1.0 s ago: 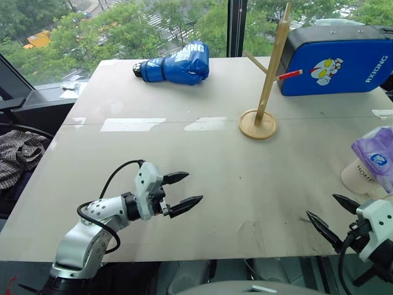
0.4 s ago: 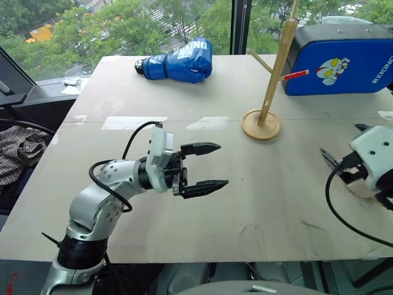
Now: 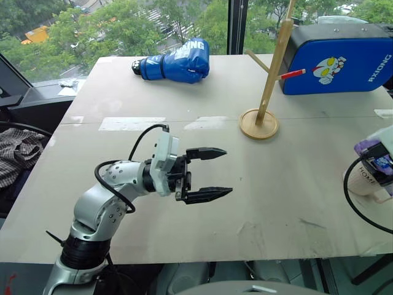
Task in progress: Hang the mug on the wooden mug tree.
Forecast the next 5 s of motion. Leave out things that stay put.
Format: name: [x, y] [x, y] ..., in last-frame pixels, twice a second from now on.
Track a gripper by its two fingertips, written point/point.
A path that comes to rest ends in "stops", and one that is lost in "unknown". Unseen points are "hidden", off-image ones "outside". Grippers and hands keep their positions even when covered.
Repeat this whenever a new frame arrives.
purple tissue pack: [379, 157] [382, 157] [383, 158] [383, 157] [383, 157] [384, 154] [385, 149] [386, 146] hidden hidden hidden
left gripper: [227, 152]/[233, 189] [230, 153]/[235, 192] [228, 154]/[234, 192] [228, 156]/[234, 195] [230, 156]/[235, 194] [230, 155]/[236, 194] [231, 155]/[238, 193] [232, 156]/[239, 195] [231, 156]/[238, 195] [233, 153]/[240, 192] [237, 152]/[244, 191]
right gripper: [388, 135]/[359, 154] [390, 141]/[364, 159] [389, 141]/[370, 162] [390, 144]/[372, 163] [387, 149]/[372, 162] [384, 152]/[372, 161] [384, 151]/[375, 158] [385, 149]/[378, 155] outside outside outside

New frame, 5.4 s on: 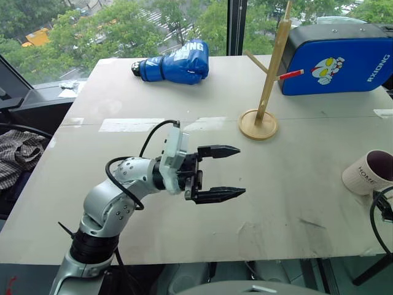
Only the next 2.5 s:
cream HOME mug: [371, 175] [365, 167] [339, 125] [308, 84] [273, 98] [279, 93]
left gripper: [241, 151]/[246, 190] [236, 146]/[242, 184] [214, 135]/[225, 166] [198, 136]/[212, 163] [185, 132]/[203, 156] [186, 132]/[203, 157]
right gripper: [387, 187]/[374, 192] [379, 178]/[374, 182] [354, 130]/[350, 134] [325, 84]/[322, 89] [287, 81]/[285, 85] [340, 93]/[327, 111]

